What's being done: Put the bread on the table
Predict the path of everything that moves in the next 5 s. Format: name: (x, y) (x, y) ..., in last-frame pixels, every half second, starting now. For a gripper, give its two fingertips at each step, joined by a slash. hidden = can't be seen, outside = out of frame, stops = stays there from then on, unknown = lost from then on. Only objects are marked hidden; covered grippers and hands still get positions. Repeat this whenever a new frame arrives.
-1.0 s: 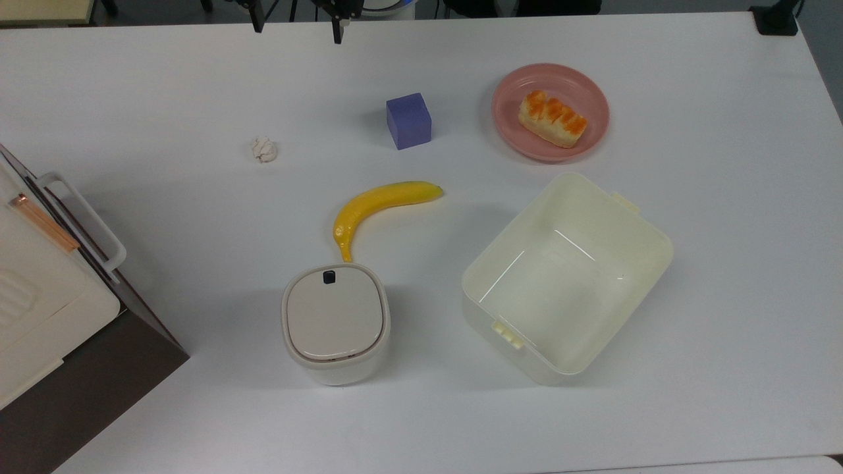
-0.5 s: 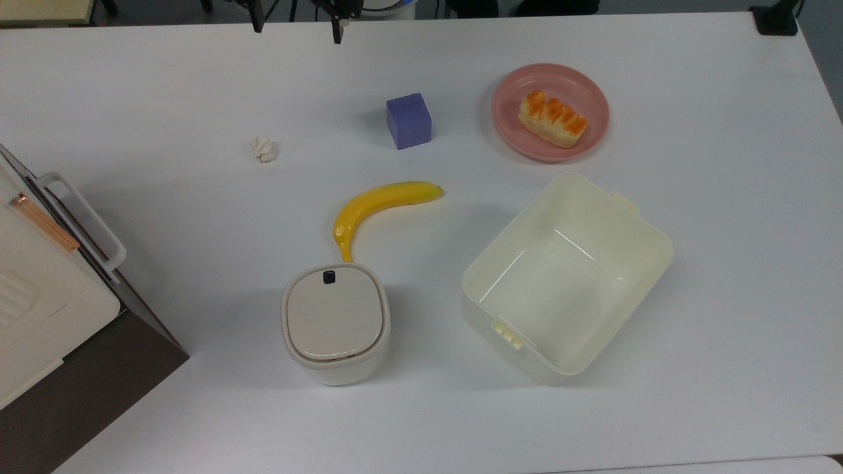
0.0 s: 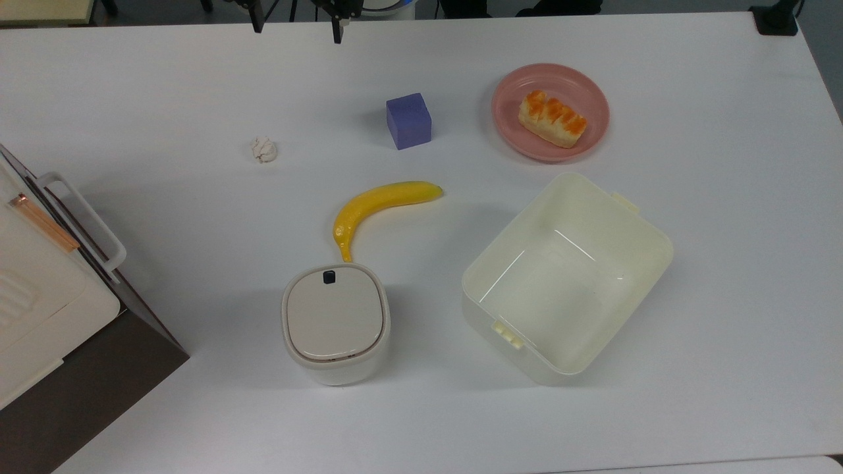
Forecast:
toasted bread loaf: (553, 120) (553, 120) (553, 120) (553, 120) (553, 120) (553, 120) (553, 120) (553, 120) (552, 120) (547, 118) (516, 81)
gripper: (263, 29)/(335, 39) (264, 31)/(336, 39) (275, 40)/(346, 44) (319, 48)/(386, 43) (397, 52)/(458, 42) (492, 52)/(541, 36) (537, 78)/(577, 65) (528, 104)/(565, 92) (530, 114)/(554, 105) (542, 112)/(548, 110) (503, 71)/(508, 69)

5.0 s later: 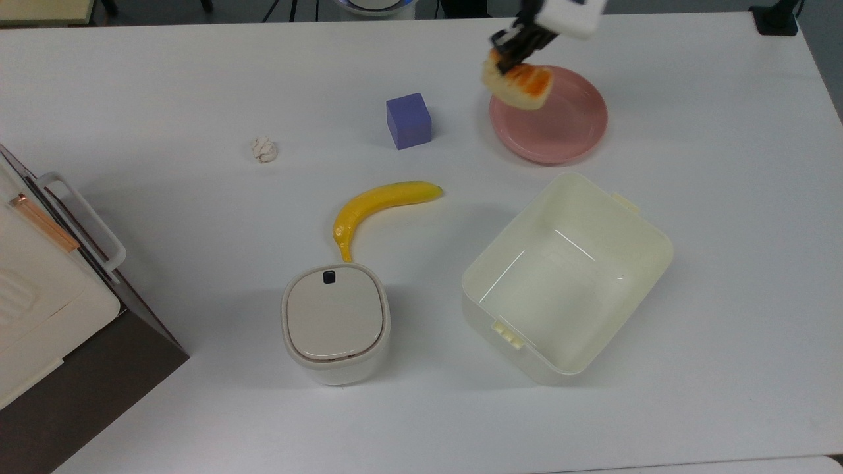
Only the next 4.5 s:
toasted bread loaf: (518, 80) (398, 114) (380, 131) (379, 138) stops
gripper: (504, 71)/(509, 68) (379, 97)/(385, 96) (368, 114)/(377, 114) (346, 115)/(399, 112) (306, 65)/(373, 74) (263, 14)/(336, 25) (268, 26)/(342, 40) (271, 36)/(343, 51) (274, 32)/(345, 47) (277, 29)/(349, 42)

